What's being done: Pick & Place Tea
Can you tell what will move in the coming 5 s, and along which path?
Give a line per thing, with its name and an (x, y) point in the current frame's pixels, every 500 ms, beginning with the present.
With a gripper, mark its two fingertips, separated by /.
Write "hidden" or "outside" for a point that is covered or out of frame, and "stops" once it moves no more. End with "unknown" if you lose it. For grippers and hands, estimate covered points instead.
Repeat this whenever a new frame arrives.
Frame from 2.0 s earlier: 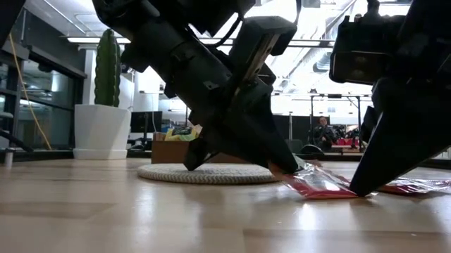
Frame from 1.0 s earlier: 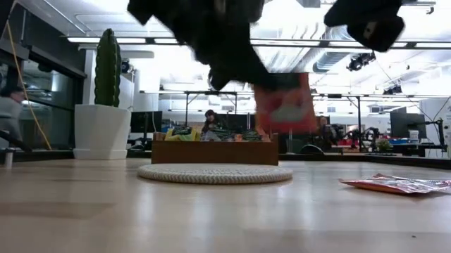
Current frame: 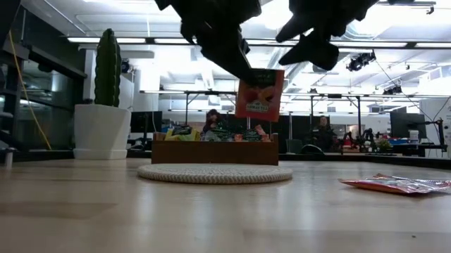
red tea packet: (259, 95) (262, 83) (265, 71) (265, 76) (263, 85) (257, 97) (254, 117) (253, 129) (253, 143) stops
robot's left gripper: (254, 83)/(254, 83) (259, 63)/(259, 63) (260, 59)/(260, 59) (259, 60)/(259, 60) (235, 77)/(232, 74) (211, 84)/(205, 81) (184, 70)/(176, 60) (176, 67)/(167, 56) (176, 66)/(166, 55) (179, 69)/(169, 57) (197, 72)/(196, 70)
robot's right gripper: (276, 41)/(279, 62) (277, 54)/(281, 71) (272, 62)/(276, 74) (273, 67)/(273, 67) (279, 76)/(279, 76) (264, 95)/(264, 95) (261, 115)/(261, 115) (258, 126)/(258, 126) (257, 123)/(261, 128) (282, 92)/(285, 95) (347, 94)/(347, 95)

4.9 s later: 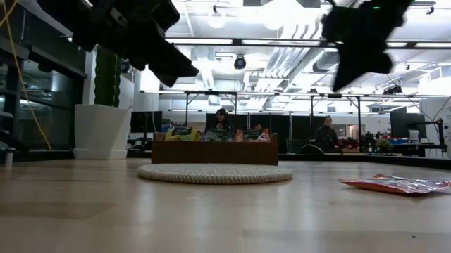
robot's left gripper: (197, 71)/(191, 64) (238, 50)/(238, 50) (349, 68)/(349, 68) (360, 106)/(360, 106) (360, 143)/(360, 143) (365, 133)/(365, 133) (365, 133)/(365, 133) (365, 152)/(365, 152) (369, 148)/(369, 148) (369, 166)/(369, 166) (353, 179)/(353, 179)
robot's right gripper: (329, 90)/(329, 91) (389, 88)/(389, 88) (434, 93)/(434, 93) outside (441, 127)/(441, 129) (413, 112)/(413, 113) (406, 109)/(406, 110) (395, 104)/(395, 105) (398, 108)/(398, 109) (399, 111)/(399, 111) (398, 110)/(400, 112)

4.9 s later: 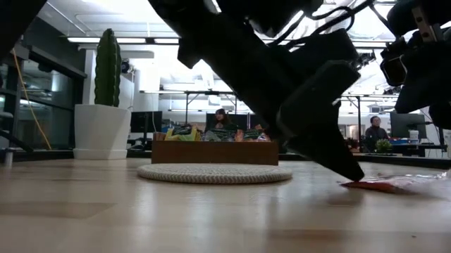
red tea packet: (396, 183) (409, 182) (404, 175) (403, 174) (404, 174) (405, 174) (406, 175) (410, 177) (392, 169) (339, 145) (286, 77)
robot's left gripper: (357, 176)/(357, 176) (355, 225)/(355, 225) (335, 236)/(335, 236) (335, 236)/(335, 236) (335, 236)/(335, 236) (335, 236)/(335, 236) (339, 234)/(339, 234) (334, 163)/(336, 164) (261, 64)/(261, 63) (173, 50)/(172, 47) (134, 45)/(131, 41)
robot's right gripper: (400, 111)/(400, 112) (390, 125)/(392, 129) (447, 167)/(450, 171) (441, 158)/outside (406, 140)/(420, 168) (395, 161)/(410, 187) (405, 177)/(406, 178) (412, 184)/(412, 184) (406, 187)/(406, 187) (345, 141)/(345, 141) (289, 62)/(289, 62)

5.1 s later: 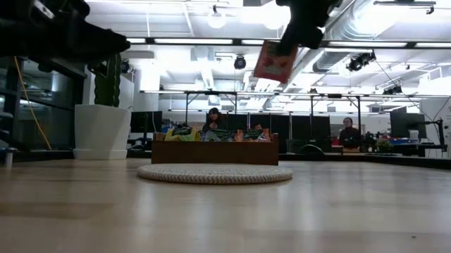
red tea packet: (276, 62) (255, 88) (251, 113) (251, 117) (251, 124) (253, 135) (253, 142) stops
robot's left gripper: (130, 42)/(126, 38) (114, 27)/(109, 23) (103, 18)/(96, 12) (102, 24)/(95, 19) (101, 23)/(93, 17) (101, 23)/(93, 17) (100, 23)/(93, 17) (100, 24)/(92, 19) (99, 29)/(92, 23) (100, 29)/(92, 23) (101, 32)/(94, 27)
robot's right gripper: (280, 54)/(280, 54) (255, 79)/(255, 79) (253, 102)/(253, 102) (253, 107)/(253, 107) (254, 115)/(254, 115) (254, 123)/(254, 123) (255, 135)/(255, 135) (257, 135)/(257, 135) (256, 135)/(256, 135) (256, 132)/(257, 132) (259, 80)/(262, 86)

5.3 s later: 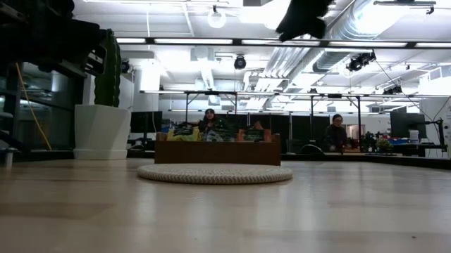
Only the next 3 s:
robot's left gripper: (103, 36)/(96, 31) (111, 41)/(105, 37) (128, 55)/(125, 51) (136, 58)/(134, 55) (126, 55)/(126, 55) (123, 73)/(123, 73) (124, 77)/(124, 77)
robot's right gripper: (275, 36)/(278, 43) (302, 34)/(302, 39) (327, 38)/(327, 39) (333, 49)/(333, 49) (337, 56)/(337, 56) (342, 67)/(342, 67) (342, 68)/(342, 68)

